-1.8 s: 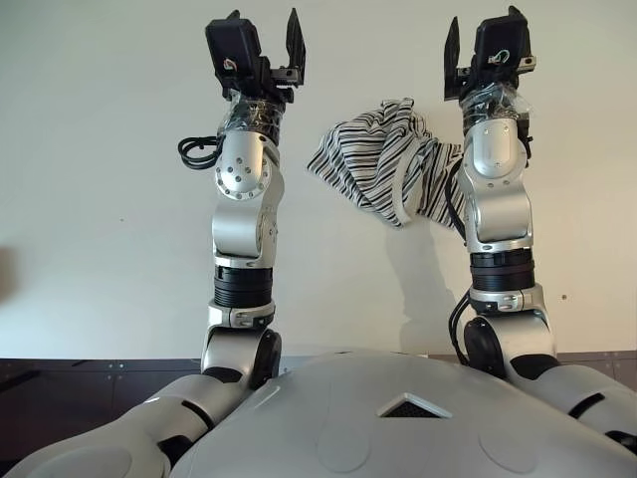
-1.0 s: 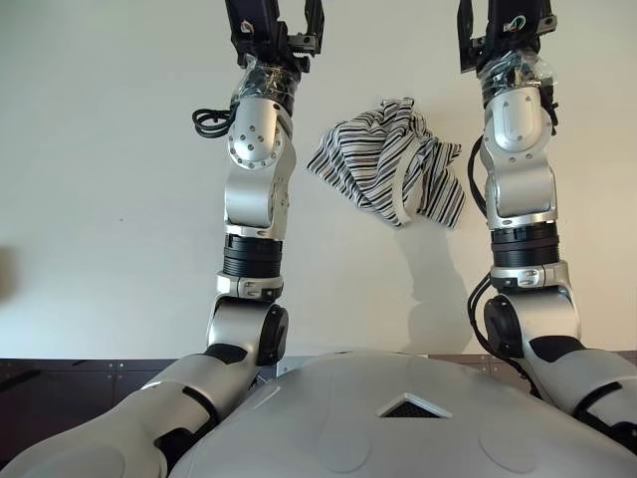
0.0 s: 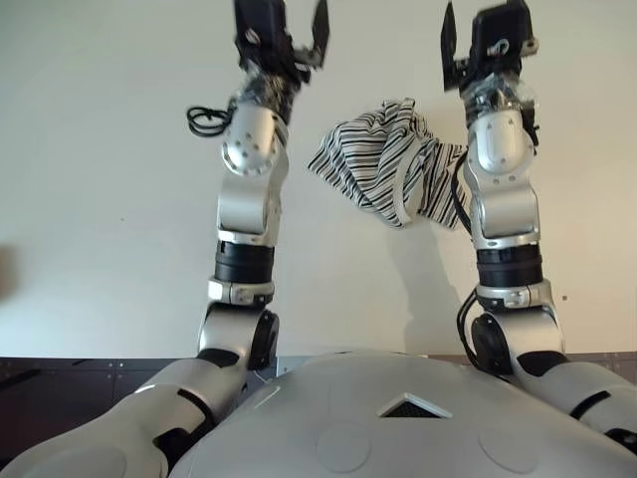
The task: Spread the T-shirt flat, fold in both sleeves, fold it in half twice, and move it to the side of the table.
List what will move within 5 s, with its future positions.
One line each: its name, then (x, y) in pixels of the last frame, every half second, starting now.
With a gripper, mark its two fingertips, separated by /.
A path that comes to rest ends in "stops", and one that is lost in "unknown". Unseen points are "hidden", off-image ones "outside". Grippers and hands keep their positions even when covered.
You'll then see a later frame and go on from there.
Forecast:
striped T-shirt: (388, 164) (388, 164) (388, 166) (388, 178) (381, 183) (370, 183) (358, 182) stops
left gripper: (266, 0)/(323, 0) (348, 159)/(377, 190) (278, 155)/(297, 197) (260, 141)/(289, 174) (247, 134)/(281, 160) (238, 133)/(274, 152) (229, 131)/(267, 143) (235, 162)/(256, 190) (239, 166)/(247, 204) (242, 164)/(247, 202) (244, 157)/(247, 196)
right gripper: (513, 0)/(450, 1) (450, 160)/(428, 199) (505, 140)/(472, 173) (472, 149)/(442, 183) (465, 156)/(438, 191) (474, 162)/(451, 198) (484, 167)/(465, 205) (463, 190)/(452, 228) (453, 200)/(446, 237) (439, 206)/(433, 242) (446, 196)/(430, 231)

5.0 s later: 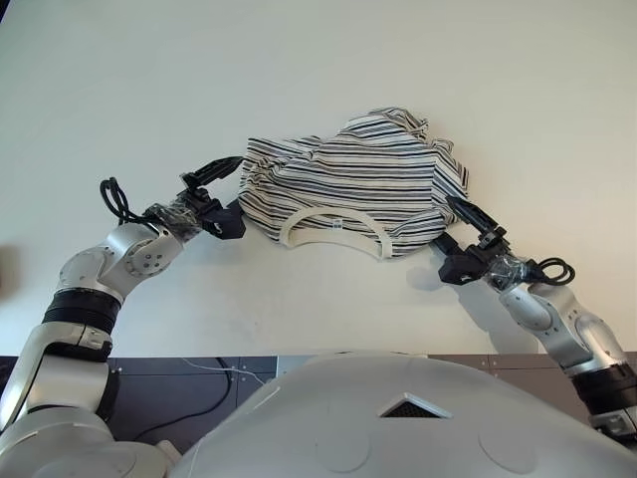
striped T-shirt: (356, 185) (356, 184) (356, 183) (362, 146) (375, 55) (371, 0) (358, 29) (361, 40) (365, 20) (368, 2) (365, 47)
left gripper: (244, 157)/(247, 196) (247, 166)/(248, 192) (250, 174)/(249, 187) (252, 179)/(250, 184) outside outside (185, 8)/(197, 16) (193, 3)/(204, 6) outside outside outside
right gripper: (446, 196)/(430, 231) (443, 198)/(433, 223) (441, 201)/(436, 214) (439, 202)/(438, 209) outside outside (569, 0)/(561, 0) outside outside outside outside

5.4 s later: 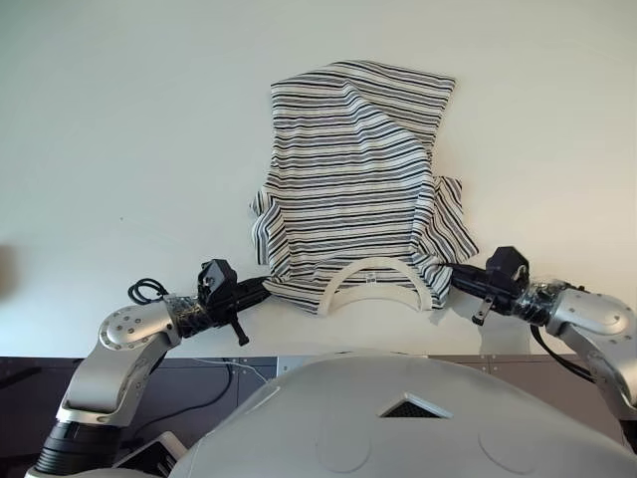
striped T-shirt: (359, 193) (350, 207) (344, 198) (363, 194) (378, 191) (377, 191) (375, 191) (373, 211) (369, 246) (365, 255) (365, 249)
left gripper: (272, 277)/(274, 286) (236, 288)/(242, 303) (216, 252)/(226, 263) (233, 242)/(243, 253) (244, 228)/(256, 239) (236, 212)/(249, 224) (234, 193)/(247, 208) (254, 179)/(267, 197) (268, 189)/(280, 206) (243, 152)/(255, 166) (248, 154)/(260, 167)
right gripper: (444, 264)/(444, 273) (496, 224)/(483, 249) (482, 195)/(466, 217) (502, 189)/(487, 211) (515, 178)/(500, 202) (507, 177)/(491, 202) (482, 192)/(469, 216) (440, 179)/(429, 206) (421, 180)/(415, 208) (363, 194)/(370, 220) (338, 171)/(336, 199)

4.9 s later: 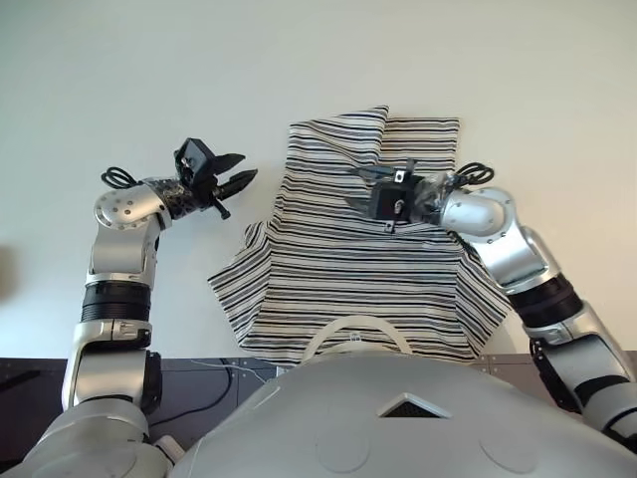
striped T-shirt: (365, 249) (364, 249) (362, 252) (361, 253) (362, 251) (360, 249) (361, 245) (366, 228) (371, 211) (375, 198) (369, 189)
left gripper: (246, 156)/(258, 170) (256, 143)/(269, 156) (255, 170)/(265, 185) (261, 154)/(268, 182) (273, 123)/(279, 154) (206, 58)/(233, 79) (246, 128)/(264, 154) (243, 106)/(262, 131) (240, 84)/(261, 109) (256, 91)/(276, 115) (285, 129)/(299, 152)
right gripper: (347, 170)/(344, 199) (303, 174)/(303, 200) (302, 193)/(306, 219) (288, 189)/(293, 214) (287, 162)/(290, 190) (315, 71)/(302, 109) (447, 106)/(429, 134) (461, 86)/(440, 113) (475, 67)/(450, 92) (481, 66)/(457, 89) (469, 96)/(449, 120)

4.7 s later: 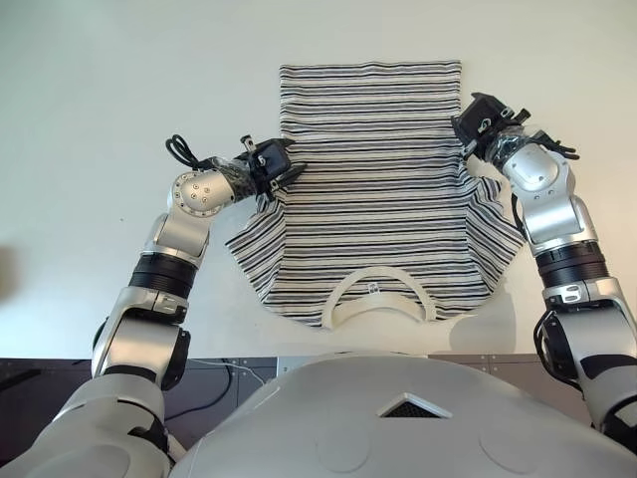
striped T-shirt: (375, 199) (364, 182) (364, 182) (364, 182) (364, 182) (364, 182) (365, 182) (366, 182) stops
left gripper: (296, 141)/(308, 164) (279, 122)/(293, 144) (123, 128)/(152, 149) (207, 198)/(213, 224) (223, 199)/(222, 221) (232, 201)/(229, 214) (233, 200)/(232, 206) (253, 196)/(251, 202) (293, 189)/(291, 195) (220, 158)/(236, 165) (140, 133)/(174, 139)
right gripper: (473, 94)/(452, 116) (467, 98)/(447, 122) (511, 75)/(481, 92) (517, 98)/(485, 112) (503, 95)/(474, 109) (495, 93)/(466, 108) (494, 95)/(464, 110) (491, 95)/(462, 109) (487, 93)/(459, 108) (536, 113)/(508, 131) (571, 152)/(547, 172)

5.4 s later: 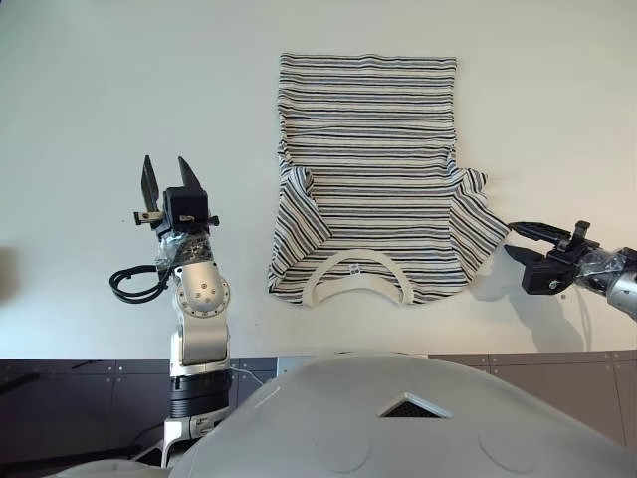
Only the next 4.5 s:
left gripper: (147, 154)/(179, 155) (162, 152)/(193, 156) (172, 162)/(200, 166) (173, 167)/(201, 171) (187, 157)/(214, 163) (208, 163)/(232, 173) (229, 168)/(250, 183) (250, 173)/(269, 193) (276, 249)/(277, 279) (294, 260)/(292, 277)
right gripper: (508, 225)/(504, 245) (497, 209)/(496, 235) (497, 208)/(498, 214) (494, 166)/(495, 173) (432, 197)/(433, 203) (445, 201)/(444, 214) (458, 206)/(456, 225) (471, 210)/(467, 236) (448, 252)/(455, 275) (443, 255)/(449, 266)

